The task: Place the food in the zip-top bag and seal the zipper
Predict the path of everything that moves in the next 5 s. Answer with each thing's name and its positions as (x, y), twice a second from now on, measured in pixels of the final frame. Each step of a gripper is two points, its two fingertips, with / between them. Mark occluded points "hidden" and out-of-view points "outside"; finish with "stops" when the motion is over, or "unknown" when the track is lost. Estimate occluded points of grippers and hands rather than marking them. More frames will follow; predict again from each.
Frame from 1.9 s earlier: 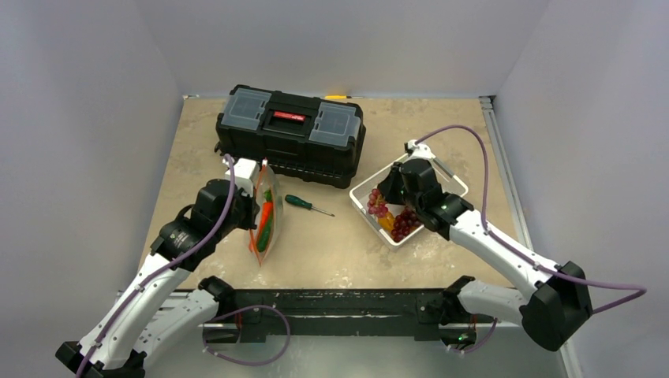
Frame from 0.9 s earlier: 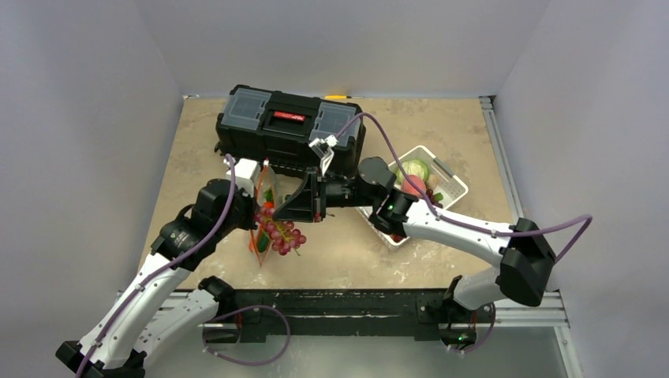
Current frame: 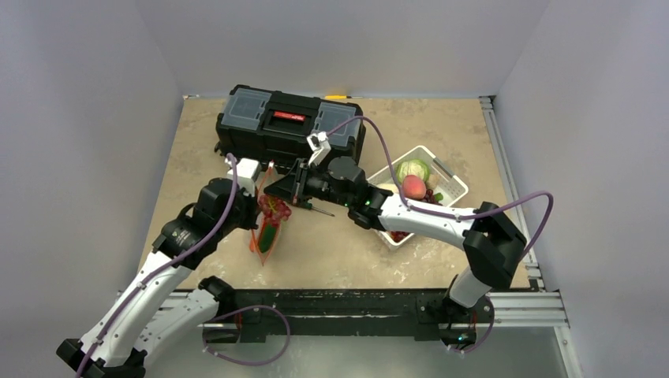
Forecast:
light red grape bunch: (275, 209) (267, 222) (277, 224) (272, 232) stops
pink peach: (414, 187) (414, 187) (414, 187) (414, 187) (414, 187) (414, 187) hidden hidden (375, 178) (268, 247) (272, 239)
robot's right gripper: (266, 190)/(266, 190) (264, 199)/(265, 199) (273, 202)/(274, 202) (257, 208)/(273, 201) (295, 188)/(314, 180) (382, 182)/(404, 185) (406, 180)/(430, 186) (407, 185)/(422, 188) (368, 184)/(381, 180) (268, 259)/(277, 242) (269, 234)/(285, 223)

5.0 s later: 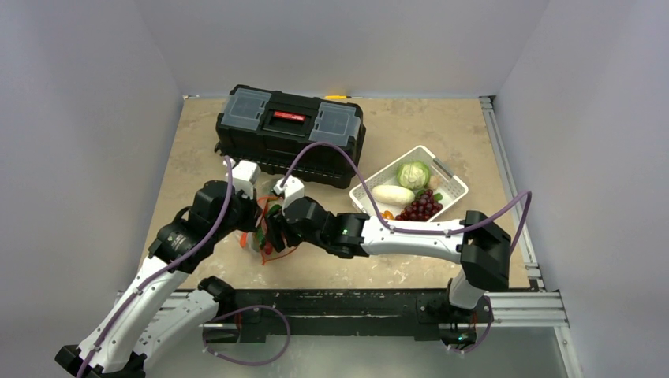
clear zip-top bag with orange zipper: (270, 222) (270, 222) (269, 221) (267, 223) (256, 213) (257, 217) (258, 220) stops
pink peach: (272, 239) (271, 234) (268, 231) (265, 234) (252, 228) (259, 217) (264, 208) stops
orange carrot: (254, 224) (254, 226) (252, 227) (250, 227) (264, 232) (261, 235) (256, 238) (247, 242) stops
green cucumber: (264, 226) (264, 224) (263, 223) (263, 224) (272, 241) hidden hidden hidden hidden hidden hidden
robot's left gripper: (261, 209)/(261, 209) (261, 209)/(261, 209) (261, 209)/(261, 209) (262, 211)/(262, 211) (231, 208)/(231, 208) (233, 218)/(233, 218) (238, 212)/(238, 212) (240, 214)/(240, 214) (246, 212)/(246, 212) stops
robot's right gripper: (269, 234)/(285, 223) (261, 229)/(285, 214) (290, 236)/(310, 226) (287, 249)/(287, 249) (267, 215)/(267, 215) (278, 219)/(278, 219) (277, 223)/(277, 223) (288, 221)/(302, 213) (350, 195)/(373, 194) (377, 196)/(398, 199) (373, 212)/(392, 213)

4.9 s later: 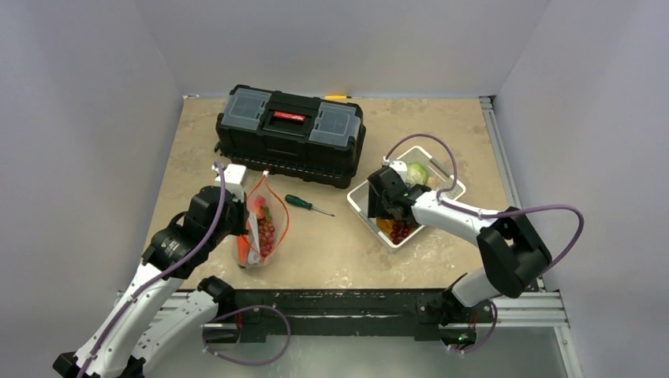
dark purple grape bunch: (412, 218) (412, 221) (412, 221) (410, 221) (407, 218) (404, 215) (405, 201) (395, 196) (358, 196) (285, 194) (267, 201)
robot's right gripper: (374, 212)/(392, 212) (376, 216)/(387, 216) (382, 198)/(384, 198) (406, 196)/(431, 204) (405, 201)/(421, 209) (413, 200)/(414, 200) (410, 190)/(412, 191) (402, 188)/(403, 189) (363, 188)/(364, 188) (289, 187)/(290, 186) (269, 185)/(270, 185)

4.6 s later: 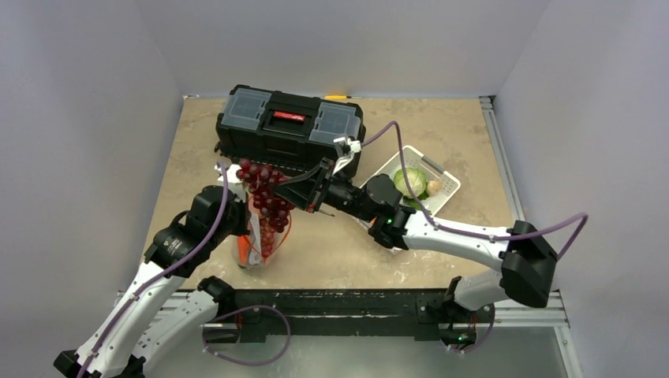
clear zip-top bag with orange zipper: (262, 222) (263, 224) (264, 225) (266, 227) (264, 228) (260, 234) (258, 237) (258, 236) (262, 230) (260, 227) (268, 230)
light red grape bunch: (267, 236) (267, 238) (267, 240) (268, 242) (268, 242) hidden hidden hidden hidden hidden (284, 253)
pink peach: hidden hidden hidden hidden hidden (258, 214) (260, 212) (262, 212) (277, 211) (279, 206) (290, 214)
dark purple grape bunch: (266, 193) (268, 204) (270, 215) (271, 223) (269, 225) (265, 243) stops
orange carrot: (244, 243) (244, 243) (244, 243) (245, 244) (244, 244) (238, 243) (236, 242) (240, 240) (261, 227) (270, 231) (273, 238)
robot's left gripper: (250, 213)/(250, 213) (249, 213)/(249, 213) (249, 213)/(249, 213) (249, 213)/(249, 213) (248, 213)/(248, 213) (246, 213)/(246, 213) (248, 213)/(248, 213) (248, 213)/(248, 213) (245, 212)/(245, 212) (225, 211)/(225, 211) (239, 211)/(239, 211)
robot's right gripper: (274, 186)/(274, 185) (269, 192)/(269, 191) (276, 211)/(277, 211) (281, 219)/(282, 218) (267, 213)/(278, 207) (273, 211)/(289, 202) (280, 246)/(298, 231) (281, 254)/(282, 254) (274, 234)/(274, 234) (276, 220)/(276, 220) (270, 228)/(277, 222)

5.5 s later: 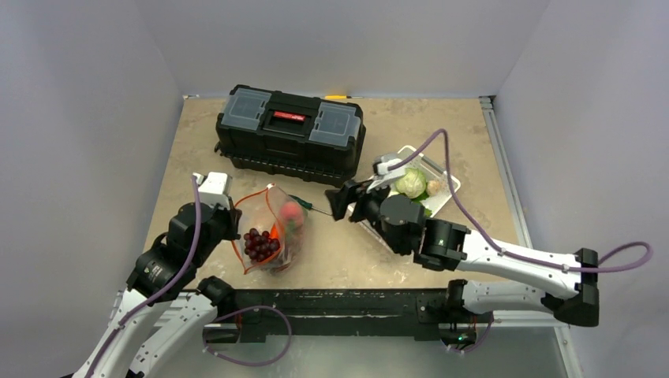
green cabbage: (410, 182) (410, 182) (410, 182) (409, 182) (413, 178) (381, 166) (303, 215) (260, 233) (261, 226) (271, 221) (272, 223)
robot's right gripper: (327, 190)/(349, 184) (395, 177)/(417, 186) (401, 176)/(428, 185) (397, 174)/(425, 182) (410, 177)/(418, 179) (395, 162)/(398, 163) (301, 220)/(301, 215) (260, 232)/(262, 227) (258, 219)/(267, 213) (262, 220)/(273, 214) (249, 221)/(273, 207)

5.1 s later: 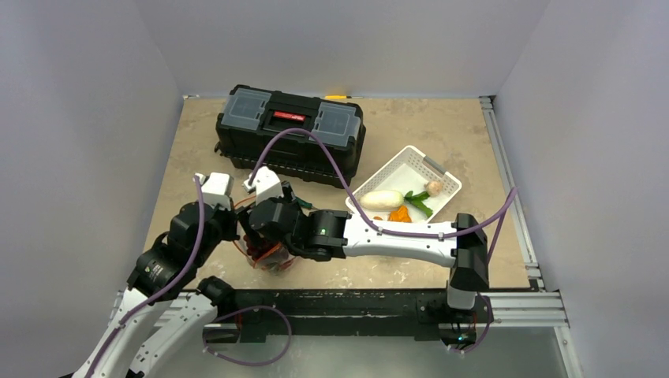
clear zip-top bag with orange zipper: (270, 230) (270, 230) (270, 230) (263, 234) (258, 240) stops
dark purple grape bunch: (261, 244) (261, 244) (260, 244) (252, 246) (247, 251) (252, 256) stops
green cabbage: (272, 223) (272, 223) (273, 222) (263, 224) (260, 231) (272, 240) stops
robot's right gripper: (250, 221)/(275, 206) (249, 222)/(280, 202) (271, 223)/(294, 210) (262, 223)/(262, 223) (248, 223)/(259, 215) (327, 176)/(349, 171) (383, 184)/(404, 187) (421, 182)/(439, 186) (428, 185)/(444, 187) (431, 190)/(440, 191) (425, 168)/(432, 170)

